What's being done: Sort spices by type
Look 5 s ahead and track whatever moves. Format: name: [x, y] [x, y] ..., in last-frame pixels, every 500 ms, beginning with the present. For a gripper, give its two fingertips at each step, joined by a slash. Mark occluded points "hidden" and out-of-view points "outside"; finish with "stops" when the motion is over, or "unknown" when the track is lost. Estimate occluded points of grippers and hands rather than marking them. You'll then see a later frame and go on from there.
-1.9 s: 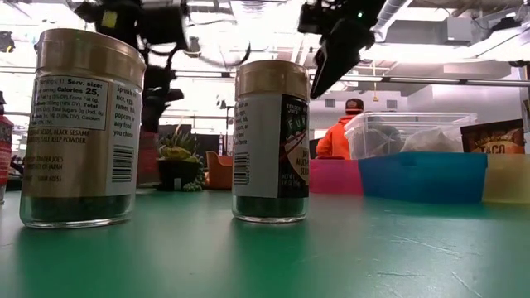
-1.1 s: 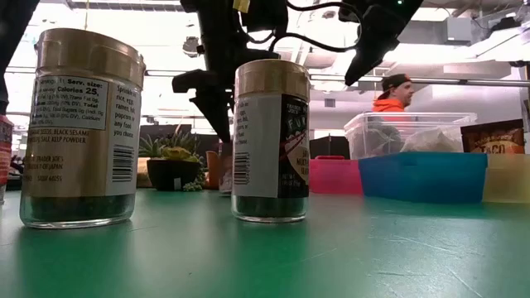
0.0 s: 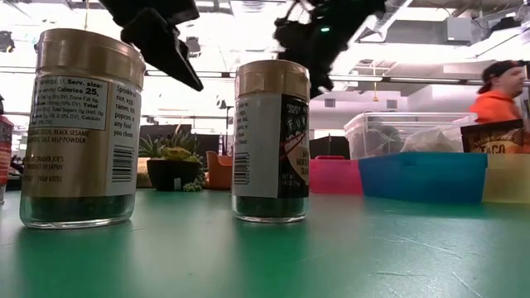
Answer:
red smoked paprika tin: hidden hidden hidden hidden hidden hidden hidden [329, 158] [328, 168] [328, 173] [328, 173]
robot's left gripper: [200, 87]/[194, 86] [188, 74]/[177, 69] [174, 80]/[156, 77] [166, 84]/[144, 83] [175, 78]/[159, 79] [182, 99]/[164, 100] [172, 77]/[158, 73] [164, 79]/[151, 73] [162, 83]/[149, 76] [151, 79]/[138, 69] [94, 84]/[71, 58]
robot's right gripper: [267, 102]/[282, 111] [231, 133]/[256, 136] [234, 140]/[264, 141] [232, 176]/[263, 174] [266, 175]/[274, 171] [320, 113]/[320, 110] [331, 138]/[330, 135] [332, 157]/[330, 153] [335, 158]/[333, 153] [338, 150]/[335, 144] [299, 108]/[307, 105]

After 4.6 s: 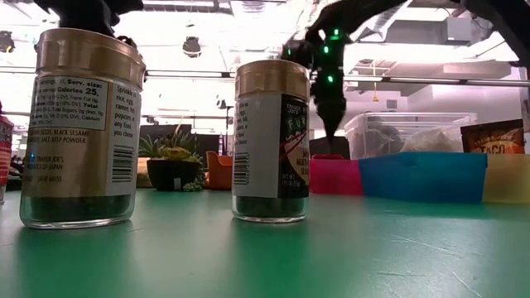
red smoked paprika tin: [2, 160] [2, 160] [2, 160] [2, 160] [2, 160] [6, 160] [45, 161] [130, 164] [198, 167] stops
robot's left gripper: [144, 80]/[130, 67] [87, 80]/[64, 53] [42, 82]/[16, 66] [22, 89]/outside [8, 119]/outside outside [69, 151]/[49, 156] [189, 145]/[184, 144] [222, 152]/[216, 152] [212, 92]/[204, 86] [173, 79]/[168, 67]
robot's right gripper: [331, 143]/[330, 137] [294, 98]/[304, 97] [285, 74]/[300, 74] [281, 61]/[294, 63] [285, 66]/[297, 67] [284, 63]/[297, 65] [290, 74]/[301, 74] [308, 73]/[317, 73] [312, 79]/[320, 80] [297, 76]/[305, 81] [219, 103]/[228, 108]

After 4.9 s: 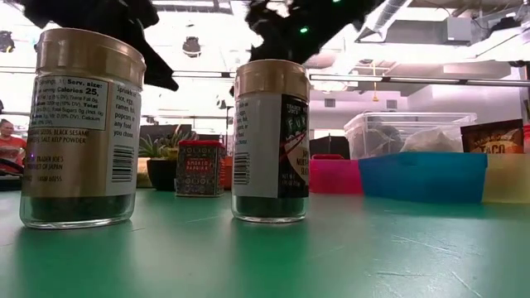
red smoked paprika tin: [200, 168] [201, 168] [202, 168] hidden hidden [327, 145] [334, 161] [339, 169] stops
robot's left gripper: [177, 85]/[173, 75] [168, 78]/[160, 66] [167, 80]/[158, 71] [165, 83]/[156, 74] [157, 93]/[148, 85] [161, 88]/[152, 79] [159, 90]/[150, 82] [151, 97]/[141, 82] [147, 97]/[135, 83] [152, 96]/[143, 88] [153, 96]/[144, 88]
robot's right gripper: [232, 94]/[242, 100] [187, 127]/[197, 128] [195, 142]/[207, 145] [204, 152]/[211, 154] [272, 114]/[275, 112] [320, 130]/[321, 124] [323, 148]/[325, 143] [322, 124]/[324, 120] [372, 62]/[365, 78] outside outside

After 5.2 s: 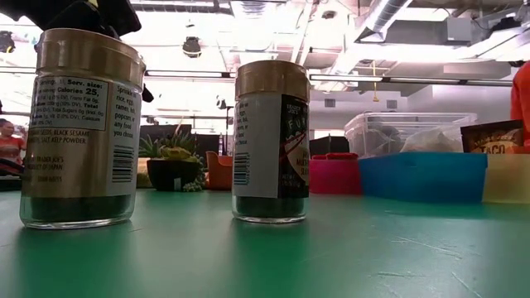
red smoked paprika tin: hidden hidden hidden [493, 59] [369, 98] [315, 119] [315, 127] [320, 134] [325, 142] [326, 155] [323, 163]
robot's left gripper: [152, 96]/[145, 87] [152, 96]/[145, 86] [151, 97]/[145, 87] [153, 96]/[146, 88] [156, 93]/[152, 87] [156, 93]/[151, 86] [158, 90]/[151, 83] [153, 87]/[144, 82] [152, 87]/[140, 81] [148, 87]/[131, 78] [144, 89]/[126, 81]
robot's right gripper: outside outside outside outside [336, 97]/[341, 101] [301, 103]/[316, 108] [295, 130]/[310, 132] [307, 130]/[322, 128] [315, 133]/[333, 132] [312, 148]/[333, 146] [308, 128]/[336, 128]

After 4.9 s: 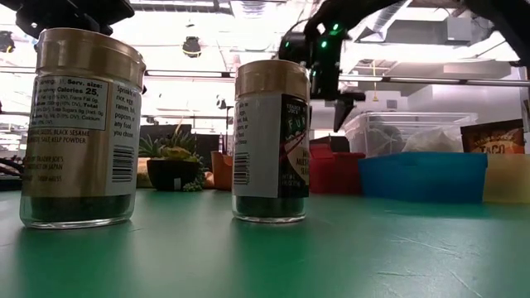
robot's left gripper: [145, 89]/[126, 81] [145, 88]/[127, 81] [145, 89]/[126, 81] [143, 91]/[125, 83] [139, 95]/[123, 85] [142, 92]/[127, 81] [140, 88]/[123, 71] [128, 55]/[98, 27] [114, 59]/[71, 31] [111, 65]/[69, 38] [110, 67]/[68, 40]
robot's right gripper: [306, 137]/[335, 136] [318, 135]/[343, 131] [317, 155]/[336, 149] [306, 141]/[324, 137] [302, 110]/[317, 107] [286, 114]/[301, 115] [266, 63]/[277, 76] outside/[277, 22] [247, 15]/[258, 56] [255, 56]/[263, 87] [249, 107]/[259, 121]

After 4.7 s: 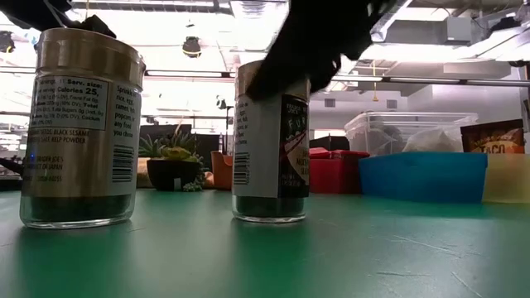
glass furikake jar with gold lid: [271, 142] [274, 142] [276, 142] [279, 142] [258, 143] [248, 131] [249, 105] [249, 104] [255, 128] [260, 149] [266, 163]
robot's left gripper: [110, 67]/[68, 40] [110, 67]/[68, 40] [109, 67]/[68, 40] [107, 70]/[66, 43] [111, 70]/[74, 45] [129, 68]/[105, 52] [143, 56]/[123, 41] [145, 56]/[126, 42] [158, 36]/[140, 21] [163, 35]/[148, 22] [153, 44]/[133, 27]
robot's right gripper: [253, 93]/[261, 113] [251, 108]/[258, 120] [253, 101]/[259, 112] [257, 112]/[264, 120] [236, 126]/[250, 128] [234, 111]/[250, 113] [227, 80]/[245, 87] [239, 78]/[255, 86] [243, 112]/[259, 118] [249, 144]/[265, 147] [251, 144]/[269, 146]

